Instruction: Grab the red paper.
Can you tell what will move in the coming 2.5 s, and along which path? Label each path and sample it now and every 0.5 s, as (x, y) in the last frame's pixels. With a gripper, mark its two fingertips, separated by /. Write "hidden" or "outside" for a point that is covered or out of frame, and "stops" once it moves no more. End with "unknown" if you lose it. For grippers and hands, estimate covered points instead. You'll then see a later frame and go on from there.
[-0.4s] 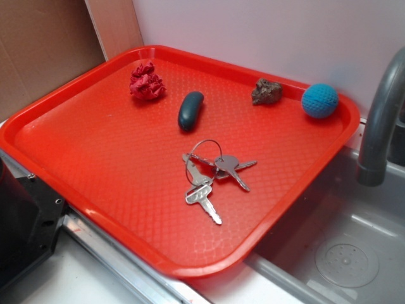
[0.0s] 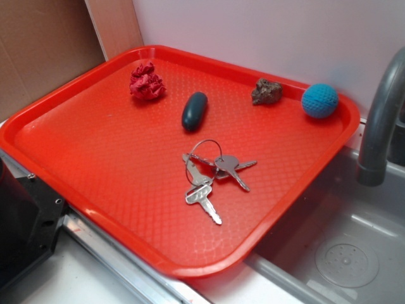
crumpled red paper: (147, 83) (147, 83) (147, 83) (148, 78) (120, 83) (65, 28)
robot's right gripper: outside (76, 29)/(117, 37) (115, 66)/(152, 72) (152, 81)/(184, 90) (121, 81)/(147, 90) (72, 11)/(96, 17)

